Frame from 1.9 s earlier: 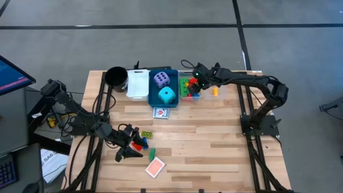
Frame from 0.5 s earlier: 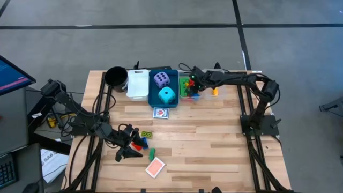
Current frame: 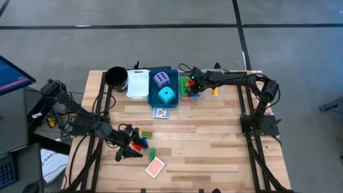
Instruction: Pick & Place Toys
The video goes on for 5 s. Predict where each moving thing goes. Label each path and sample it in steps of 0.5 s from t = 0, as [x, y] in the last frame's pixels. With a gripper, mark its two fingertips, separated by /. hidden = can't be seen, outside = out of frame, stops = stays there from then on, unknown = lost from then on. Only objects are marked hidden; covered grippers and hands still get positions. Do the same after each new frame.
robot's left gripper: [148, 147]/[143, 156] [148, 147]/[143, 156] [148, 147]/[143, 156] [148, 147]/[143, 156] [148, 147]/[143, 156] [148, 147]/[143, 157] [152, 135]/[149, 147] [148, 124]/[147, 133] [143, 126]/[142, 135] [145, 128]/[145, 137] [147, 129]/[146, 138]
robot's right gripper: [193, 90]/[196, 88] [194, 90]/[194, 90] [195, 84]/[195, 84] [210, 82]/[210, 82] [207, 82]/[211, 81] [193, 95]/[198, 90] [186, 122]/[190, 116] stops

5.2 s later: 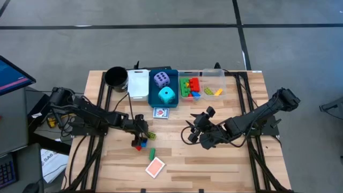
lime green brick: [151, 136] [151, 136] [152, 136] [156, 134] [154, 134] [154, 135] [156, 136] [158, 137] [159, 137] stops
blue brick: [144, 142] [144, 147] [144, 151] stops
robot's left gripper: [148, 129]/[147, 139] [149, 131]/[149, 138] [149, 134]/[149, 139] [157, 133]/[156, 138] [154, 133]/[152, 136] [154, 135]/[152, 138] [156, 136]/[153, 139] [158, 137]/[156, 140] stops
robot's right gripper: [186, 120]/[190, 115] [186, 121]/[190, 115] [186, 121]/[190, 116] [179, 131]/[181, 124] [164, 138]/[164, 132] [162, 141]/[162, 131] [161, 139]/[161, 129] [161, 143]/[160, 132] [160, 144]/[159, 133] [160, 143]/[159, 134] [160, 141]/[159, 137]

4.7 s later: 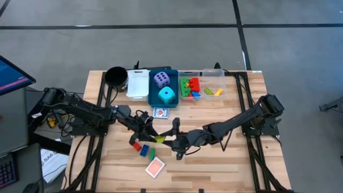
lime green brick: [160, 139] [160, 139] [161, 137] [161, 131] [184, 104] hidden [208, 85] hidden hidden [208, 84] [208, 84]
robot's left gripper: [160, 136]/[158, 139] [161, 135]/[158, 139] [161, 134]/[157, 140] [158, 123]/[152, 130] [152, 110]/[147, 119] [154, 110]/[150, 119] [156, 112]/[153, 120] [156, 112]/[153, 120] [156, 112]/[153, 120] [156, 111]/[153, 121] [155, 122]/[151, 134]
robot's right gripper: [160, 142]/[159, 136] [160, 142]/[160, 138] [160, 143]/[159, 139] [160, 139]/[160, 135] [180, 106]/[183, 102] [209, 81]/[212, 79] [209, 78]/[212, 77] [210, 82]/[213, 80] [201, 86]/[208, 80] [175, 111]/[179, 102] [160, 145]/[162, 134]

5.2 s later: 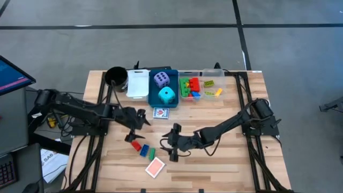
red brick: [137, 145] [137, 145] [137, 147] [137, 148] [138, 148] [138, 148] [138, 148] [139, 147] [140, 148] [145, 130] [149, 132]
robot's left gripper: [150, 126]/[146, 138] [142, 135]/[135, 145] [142, 136]/[134, 147] [141, 138]/[134, 148] [139, 141]/[132, 152] [140, 144]/[133, 154] [141, 143]/[136, 154] [140, 145]/[138, 150] [140, 147]/[138, 151] [146, 130]/[145, 134] [149, 135]/[147, 139]
robot's right gripper: [160, 147]/[162, 136] [160, 146]/[162, 135] [160, 146]/[162, 135] [160, 146]/[162, 135] [160, 144]/[162, 133] [160, 144]/[162, 133] [160, 144]/[162, 133] [160, 144]/[162, 133] [160, 144]/[162, 133] [158, 143]/[159, 132] [156, 140]/[157, 128]

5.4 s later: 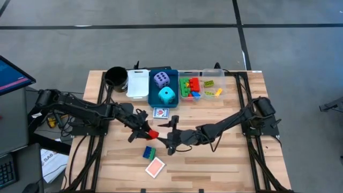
red brick: [153, 134] [154, 133] [154, 133] [155, 134] [156, 135] [157, 136] [159, 135] stops
robot's left gripper: [154, 134]/[153, 138] [156, 133]/[154, 136] [156, 134]/[154, 137] [158, 134]/[156, 138] [160, 135]/[158, 138] [161, 133]/[159, 136] [163, 129]/[162, 132] [163, 130]/[161, 133] stops
robot's right gripper: [156, 137]/[158, 126] [156, 142]/[156, 130] [153, 139]/[153, 128] [153, 139]/[151, 127] [153, 141]/[151, 129] [154, 144]/[151, 132] [153, 146]/[150, 135] [153, 144]/[150, 134] [153, 141]/[151, 134] stops

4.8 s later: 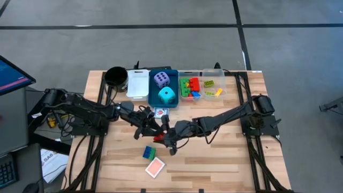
red brick: [159, 137] [163, 132] hidden hidden hidden [217, 84] stops
robot's left gripper: [163, 130]/[160, 135] [159, 119]/[155, 126] [149, 106]/[144, 114] [149, 109]/[145, 116] [149, 109]/[145, 116] [149, 110]/[145, 118] [152, 121]/[151, 129] [149, 138]/[151, 145] [145, 139]/[143, 150] [145, 141]/[140, 154] [146, 143]/[141, 157]
robot's right gripper: [153, 141]/[152, 134] [158, 135]/[157, 129] [182, 99]/[184, 94] [204, 82]/[208, 78] [206, 84]/[213, 78] [186, 105]/[192, 97] [182, 124]/[187, 114] [183, 123]/[189, 114] [183, 123]/[189, 114] [182, 117]/[189, 108] [182, 115]/[188, 106]

